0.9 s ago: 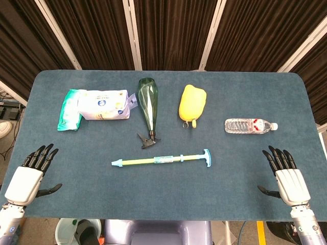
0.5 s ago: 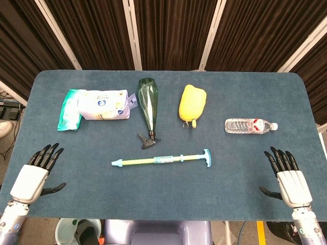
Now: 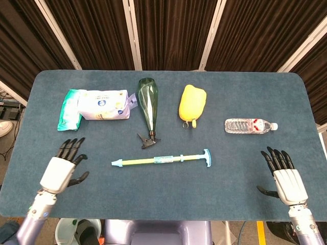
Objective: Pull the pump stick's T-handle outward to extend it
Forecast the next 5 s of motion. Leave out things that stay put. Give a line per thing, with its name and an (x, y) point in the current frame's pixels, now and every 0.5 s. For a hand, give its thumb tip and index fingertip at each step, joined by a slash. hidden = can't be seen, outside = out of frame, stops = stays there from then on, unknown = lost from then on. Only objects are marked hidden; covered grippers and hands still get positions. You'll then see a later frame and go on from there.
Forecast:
blue and yellow pump stick: (162, 160) (162, 160) (162, 160) (162, 158) (163, 154) (161, 151) (167, 154) (170, 155) (173, 157) (174, 160) (175, 161)
left robot hand: (88, 172)/(86, 157) (119, 168)/(118, 153) (133, 167)/(133, 153) (134, 163)/(134, 151) (135, 161)/(134, 149) (133, 161)/(132, 150) (137, 165)/(137, 153) (139, 166)/(140, 154) (142, 168)/(143, 156) (143, 170)/(144, 158) (144, 171)/(144, 159)
right robot hand: (257, 186)/(261, 152) (262, 185)/(268, 150) (264, 185)/(272, 149) (267, 183)/(276, 148) (268, 183)/(277, 148) (265, 183)/(272, 148) (228, 177)/(228, 157) (212, 166)/(211, 147) (200, 165)/(198, 147) (196, 162)/(195, 146) (203, 159)/(201, 145)

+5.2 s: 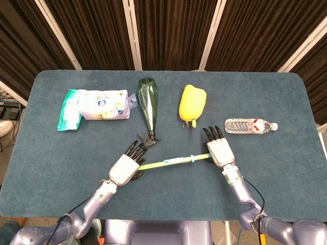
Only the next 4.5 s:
blue and yellow pump stick: (175, 161) (177, 160) (181, 156) (185, 155) (188, 154) (190, 155) (189, 155) (188, 154) (185, 150) (182, 152)
left robot hand: (144, 171)/(145, 160) (144, 170)/(145, 159) (142, 169)/(141, 158) (138, 171)/(138, 160) (133, 176)/(132, 164) (131, 180)/(130, 168) (129, 182)/(128, 170) (126, 181)/(125, 169) (126, 176)/(130, 157) (124, 171)/(130, 143)
right robot hand: (207, 159)/(205, 145) (215, 157)/(213, 143) (225, 151)/(224, 136) (237, 146)/(237, 130) (246, 141)/(247, 124) (249, 139)/(250, 121) (252, 136)/(253, 119) (253, 135)/(255, 118) (253, 138)/(254, 113) (256, 143)/(259, 111)

